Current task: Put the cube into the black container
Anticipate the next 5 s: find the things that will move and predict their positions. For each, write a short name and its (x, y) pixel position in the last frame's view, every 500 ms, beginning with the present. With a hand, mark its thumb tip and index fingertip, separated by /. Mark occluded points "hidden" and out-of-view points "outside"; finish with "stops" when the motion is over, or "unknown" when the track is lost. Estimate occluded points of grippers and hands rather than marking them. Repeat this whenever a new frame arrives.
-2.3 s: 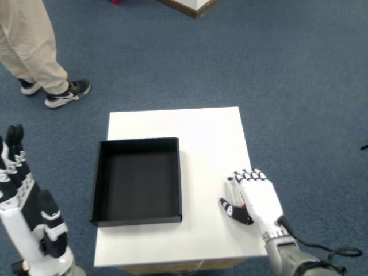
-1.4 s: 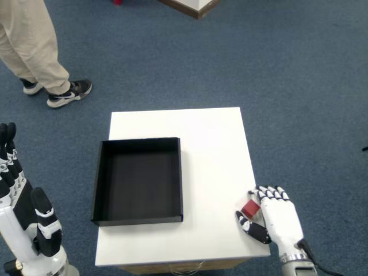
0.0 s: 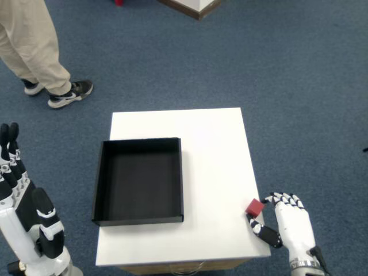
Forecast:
left robot hand: (37, 190)/(0, 137) (39, 189)/(0, 137) (40, 189)/(0, 138) (41, 191)/(0, 141) (41, 191)/(0, 142) (39, 190)/(0, 142) (39, 189)/(0, 141) (41, 189)/(0, 141) (42, 189)/(0, 141) (44, 188)/(0, 140) (46, 187)/(0, 140)

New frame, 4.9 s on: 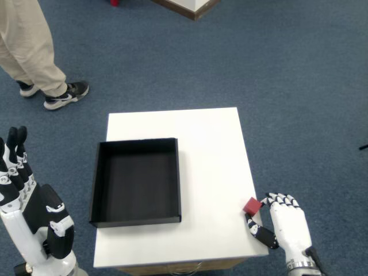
red cube: (252, 206) (253, 206) (247, 204) (236, 199) (231, 187) (213, 168) (182, 152) (147, 145) (121, 146) (124, 165) (135, 168)
left robot hand: (45, 187)/(0, 140) (49, 187)/(2, 140) (48, 186)/(3, 140) (46, 184)/(1, 138) (44, 184)/(1, 138) (40, 185)/(0, 137) (38, 185)/(0, 136) (43, 189)/(0, 139) (45, 197)/(0, 143) (62, 204)/(17, 148) (70, 213)/(28, 154)
right robot hand: (247, 215)/(261, 202) (249, 215)/(262, 202) (244, 213)/(256, 200) (237, 208)/(245, 194) (231, 197)/(240, 182) (213, 181)/(222, 162) (185, 166)/(193, 144) (151, 160)/(156, 136) (127, 160)/(130, 136) (128, 177)/(130, 153) (137, 177)/(139, 154)

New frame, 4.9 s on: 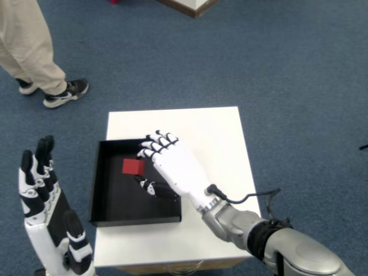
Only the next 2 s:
red cube: (133, 167) (143, 174) (128, 156) stops
left robot hand: (70, 212)/(27, 153) (72, 216)/(30, 156) (64, 216)/(22, 155) (37, 213)/(6, 152) (29, 200)/(0, 147)
right robot hand: (136, 177)/(139, 155) (140, 178)/(142, 151) (136, 179)/(138, 150) (179, 147)/(183, 122) (252, 165)/(243, 121)

